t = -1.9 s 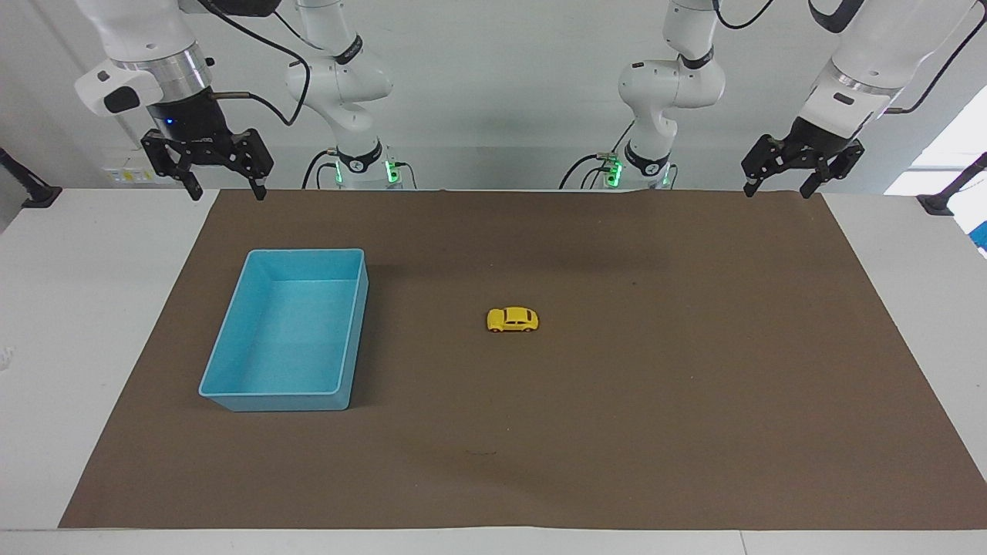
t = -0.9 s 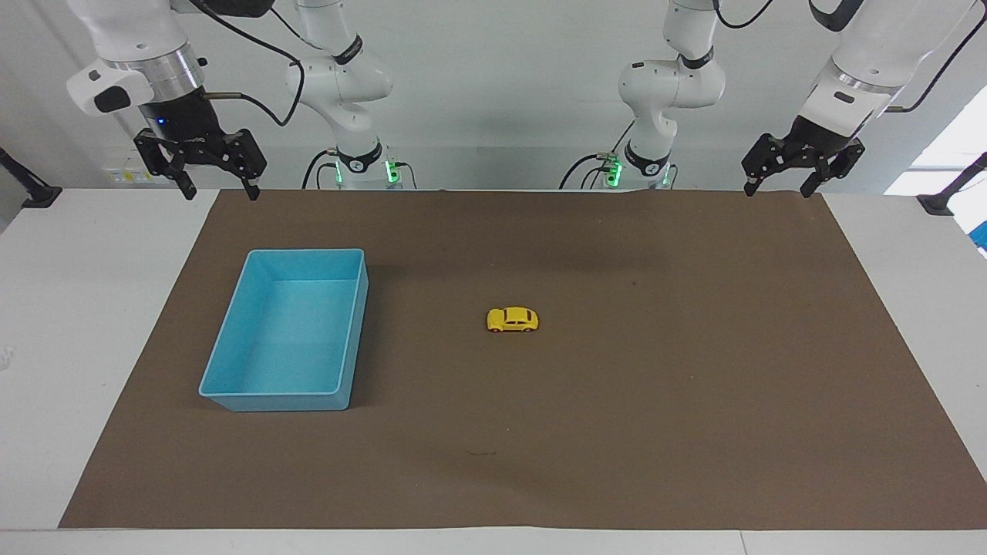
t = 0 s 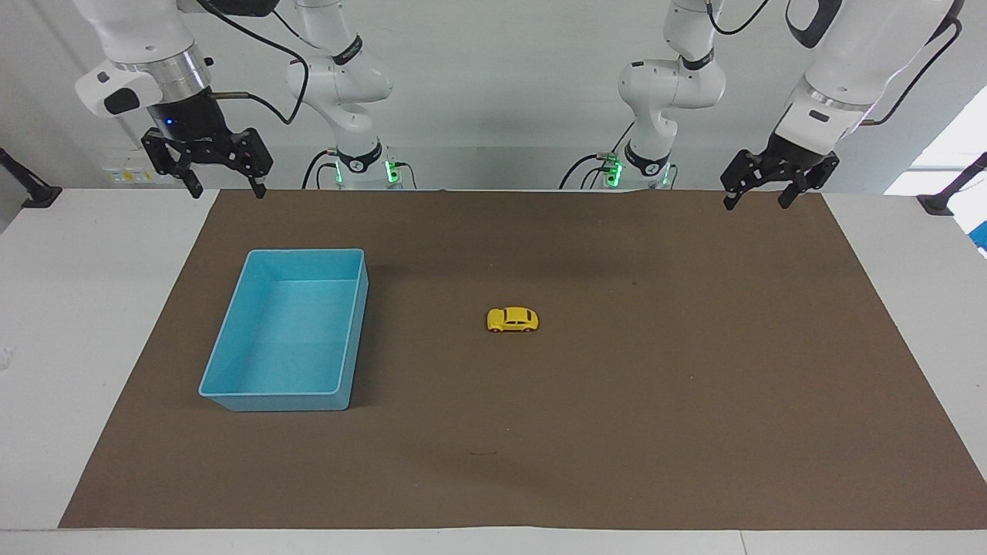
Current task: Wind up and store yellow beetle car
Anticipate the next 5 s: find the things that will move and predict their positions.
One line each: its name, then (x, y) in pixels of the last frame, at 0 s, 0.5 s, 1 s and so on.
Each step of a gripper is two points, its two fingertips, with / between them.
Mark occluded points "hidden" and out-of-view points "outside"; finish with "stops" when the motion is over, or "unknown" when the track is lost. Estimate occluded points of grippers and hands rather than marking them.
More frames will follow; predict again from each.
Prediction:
robot's left gripper: (734, 204)/(785, 202) (703, 245)/(742, 231) (678, 264)/(694, 233) (629, 287)/(627, 248) (566, 320)/(560, 282) (521, 325)/(519, 289) (521, 334)/(518, 298) (521, 336)/(517, 299) (520, 332)/(517, 308) stops

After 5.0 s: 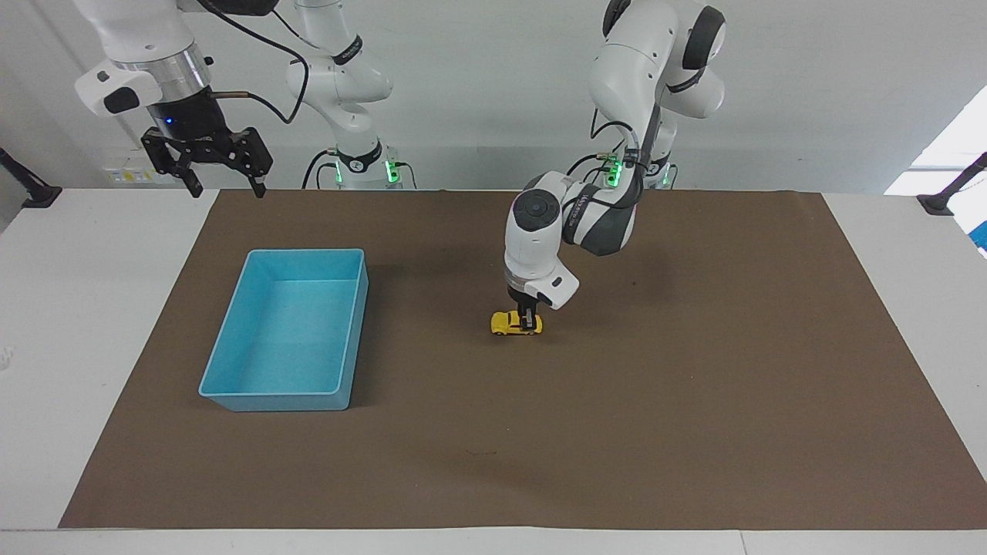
yellow beetle toy car: (517, 322) (535, 324) (557, 325) (578, 325) (583, 325) (495, 324) (416, 321) (388, 321) stops
robot's left gripper: (523, 328)/(521, 313) (545, 330)/(543, 314) (567, 332)/(563, 315) (589, 335)/(586, 316) (598, 338)/(594, 315) (607, 332)/(601, 294) (625, 337)/(619, 298) (662, 327)/(664, 289) (723, 283)/(745, 256) (747, 264)/(789, 253) (775, 228)/(827, 229)
robot's right gripper: (199, 193)/(258, 194) (196, 192)/(255, 194) (196, 192)/(255, 194) (195, 192)/(254, 194) (195, 192)/(253, 194) (194, 192)/(253, 194) (194, 192)/(253, 194) (197, 192)/(256, 194) (201, 189)/(260, 190) (256, 190)/(315, 174) (302, 196)/(348, 167)

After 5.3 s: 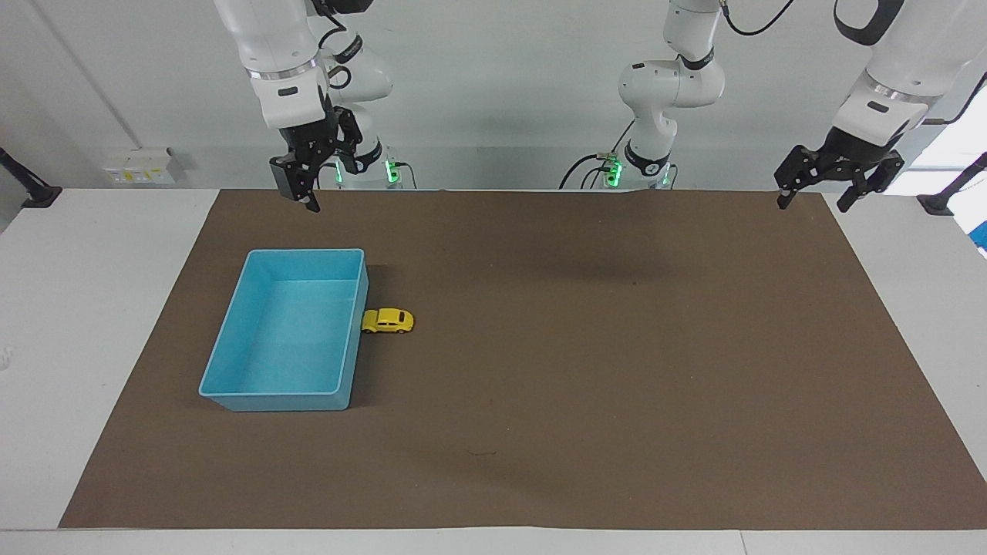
robot's left gripper: (786, 205)/(841, 207) (759, 191)/(817, 196) (768, 196)/(823, 200) (772, 196)/(827, 199) (787, 192)/(842, 195) (783, 196)/(838, 197) (774, 198)/(828, 197) (777, 190)/(831, 189) stops
robot's right gripper: (314, 208)/(350, 174) (346, 247)/(363, 206) (370, 279)/(375, 236) (380, 297)/(382, 255) (383, 305)/(384, 264) (382, 313)/(384, 273) (384, 319)/(386, 281) (385, 324)/(387, 286) (387, 328)/(389, 292) stops

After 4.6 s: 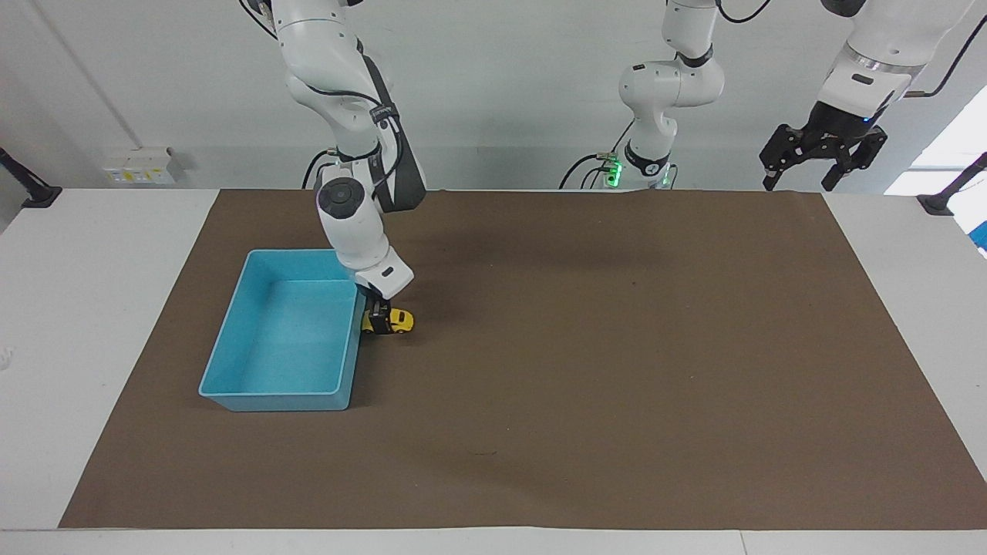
yellow beetle toy car: (387, 321) (387, 321) (387, 321) (388, 320) (391, 319) (403, 322) (409, 325) (407, 320) (384, 302) (339, 296) (309, 295)
robot's right gripper: (387, 332)/(390, 296) (388, 334)/(390, 299) (389, 335)/(391, 302) (392, 330)/(393, 311) (395, 329)/(396, 311) (408, 332)/(408, 314) (413, 335)/(414, 317) (412, 332)/(413, 313) (394, 312)/(396, 293) (346, 306)/(349, 286) (305, 308)/(308, 287)

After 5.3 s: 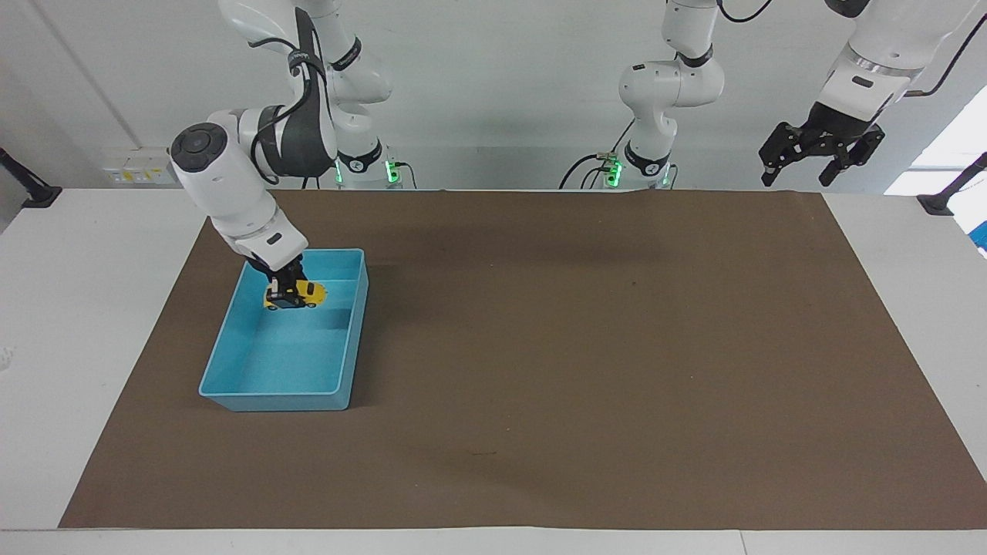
yellow beetle toy car: (295, 294) (290, 295) (292, 299) (294, 305) (299, 313) (302, 320) stops
robot's right gripper: (299, 305)/(301, 284) (295, 304)/(298, 284) (295, 308)/(298, 289) (297, 313)/(300, 294) (301, 322)/(304, 304) (305, 329)/(307, 310) (308, 333)/(311, 315) (307, 335)/(311, 311) (305, 339)/(310, 304) (300, 339)/(305, 303) (290, 330)/(296, 292)

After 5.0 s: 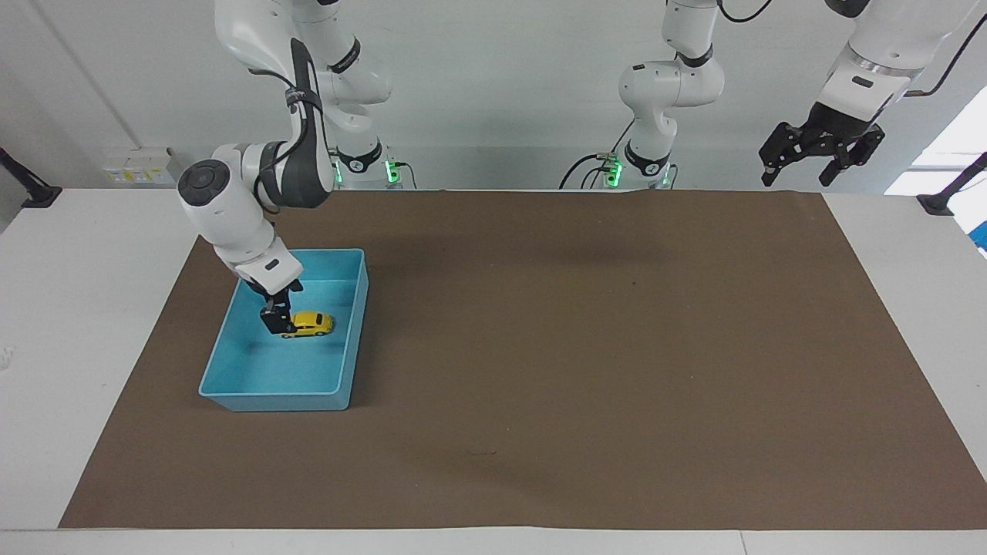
robot's right gripper: (291, 330)/(296, 292) (281, 324)/(288, 285) (270, 307)/(278, 267) (255, 283)/(265, 243) (260, 273)/(272, 233) (255, 267)/(276, 227) (232, 235)/(270, 199) (214, 211)/(270, 187) (212, 190)/(272, 177) (221, 181)/(280, 178) (229, 179)/(288, 178)

